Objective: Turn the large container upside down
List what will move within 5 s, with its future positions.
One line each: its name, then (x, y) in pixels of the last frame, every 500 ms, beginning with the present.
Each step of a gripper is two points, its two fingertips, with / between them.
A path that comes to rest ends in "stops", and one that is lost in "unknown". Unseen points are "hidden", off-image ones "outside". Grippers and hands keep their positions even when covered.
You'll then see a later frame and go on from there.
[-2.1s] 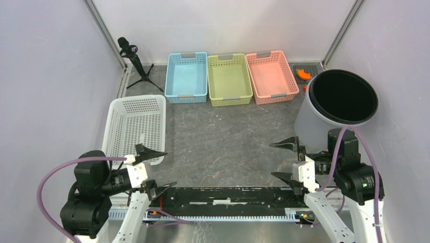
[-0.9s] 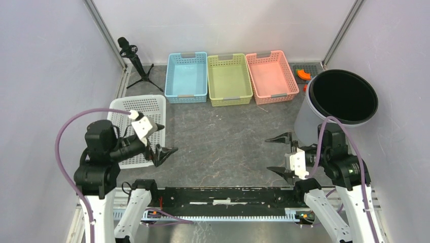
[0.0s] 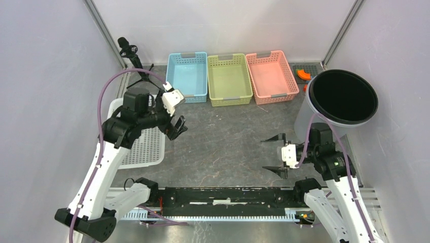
robot's left gripper: (175, 111)/(187, 128) (164, 119)/(179, 133) (158, 124)/(174, 137) (156, 128)/(172, 140) (155, 129)/(169, 139) (157, 131)/(168, 139) (157, 135)/(164, 140) (147, 135)/(162, 146) (154, 138)/(160, 143) (152, 141)/(154, 143) (145, 140)/(160, 152)

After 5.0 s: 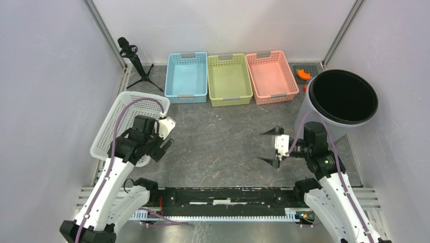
robot's right gripper: (258, 157)/(259, 135) (239, 112)/(248, 94) (228, 103)/(236, 86) (222, 101)/(229, 85) (219, 91)/(228, 77) (246, 94)/(254, 76) (271, 102)/(278, 85) (266, 94)/(275, 79) (264, 96)/(273, 80) (235, 105)/(240, 86) (202, 100)/(208, 83)

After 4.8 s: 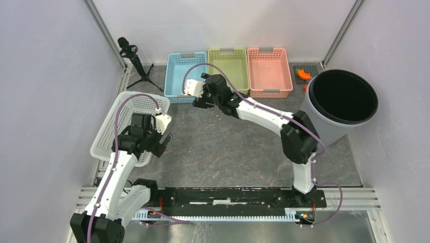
large white perforated basket: (131, 128) (131, 128) (131, 128) (132, 128) (136, 129) (140, 129) (153, 138) (171, 141) (190, 150) (198, 155) (198, 158)
robot's left gripper: (145, 138)/(162, 149) (145, 139)/(162, 150) (147, 140)/(163, 150) (151, 143)/(163, 151) (152, 146)/(157, 150) (149, 150)/(151, 151) (146, 155)/(148, 156) (155, 160)/(157, 162) (169, 157)/(170, 160) (177, 161)/(176, 163) (179, 166)/(179, 169)
robot's right gripper: (206, 98)/(212, 80) (201, 101)/(207, 85) (202, 93)/(208, 78) (207, 108)/(211, 91) (224, 114)/(231, 94) (235, 127)/(241, 105) (238, 131)/(243, 110) (237, 141)/(235, 120) (242, 133)/(241, 114) (243, 143)/(242, 125) (240, 150)/(239, 136)

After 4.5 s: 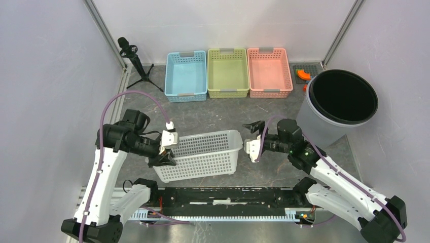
large white perforated basket: (198, 156) (198, 158) (199, 160) (200, 160) (200, 161) (200, 161) (200, 160) (200, 158) (199, 154) (198, 149) (197, 145)
robot's left gripper: (177, 161)/(177, 164) (179, 167)/(179, 169) (180, 166)/(180, 169) (180, 165)/(180, 168) (180, 164)/(181, 167) (180, 150)/(182, 172) (168, 132)/(178, 155) (155, 117)/(172, 135) (140, 110)/(162, 122) (138, 114)/(159, 124) (135, 112)/(157, 121)
robot's right gripper: (242, 143)/(242, 126) (240, 150)/(239, 137) (239, 151)/(239, 140) (238, 148)/(238, 142) (238, 145)/(238, 145) (239, 144)/(239, 144) (240, 143)/(240, 143) (242, 142)/(242, 142) (241, 139)/(241, 139) (240, 134)/(240, 134) (239, 129)/(239, 129)

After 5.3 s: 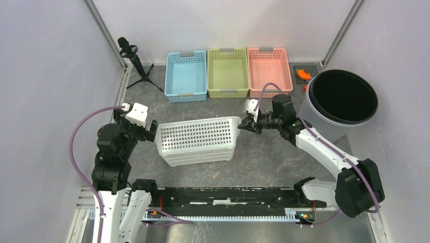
large white perforated basket: (197, 141) (197, 138) (196, 134) (197, 142) (197, 146) (198, 147) (200, 148) (204, 151) (208, 152) stops
robot's left gripper: (132, 111)/(155, 119) (131, 111)/(154, 118) (132, 112)/(155, 119) (132, 113)/(155, 120) (133, 114)/(156, 121) (134, 115)/(157, 122) (135, 115)/(157, 122) (135, 115)/(157, 122) (139, 115)/(160, 123) (141, 116)/(162, 125) (142, 116)/(163, 125)
robot's right gripper: (238, 126)/(238, 126) (238, 125)/(238, 125) (238, 131)/(238, 131) (238, 138)/(238, 138) (238, 137)/(238, 137) (238, 141)/(238, 141) (240, 142)/(240, 142) (242, 143)/(242, 142) (246, 138)/(247, 137) (248, 132)/(251, 128) (258, 145)/(260, 124)

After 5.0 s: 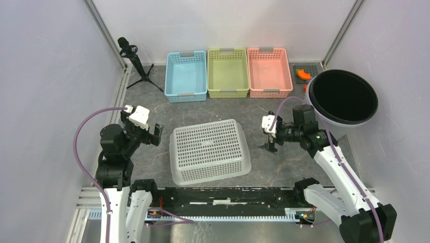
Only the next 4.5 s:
large white perforated basket: (210, 152) (210, 152) (200, 148) (186, 147) (173, 146) (167, 145) (166, 144) (164, 144) (159, 142) (154, 142)
robot's left gripper: (142, 116)/(163, 125) (142, 116)/(163, 125) (141, 112)/(162, 119) (133, 111)/(153, 116) (128, 114)/(149, 117) (131, 114)/(152, 120) (128, 114)/(149, 118) (127, 114)/(147, 117) (122, 121)/(142, 124) (116, 129)/(136, 132)
robot's right gripper: (258, 145)/(260, 125) (246, 161)/(246, 141) (233, 155)/(233, 139) (219, 147)/(219, 132) (203, 143)/(203, 132) (184, 133)/(184, 121) (203, 141)/(202, 129) (205, 151)/(205, 144) (190, 140)/(190, 133) (178, 134)/(179, 126)

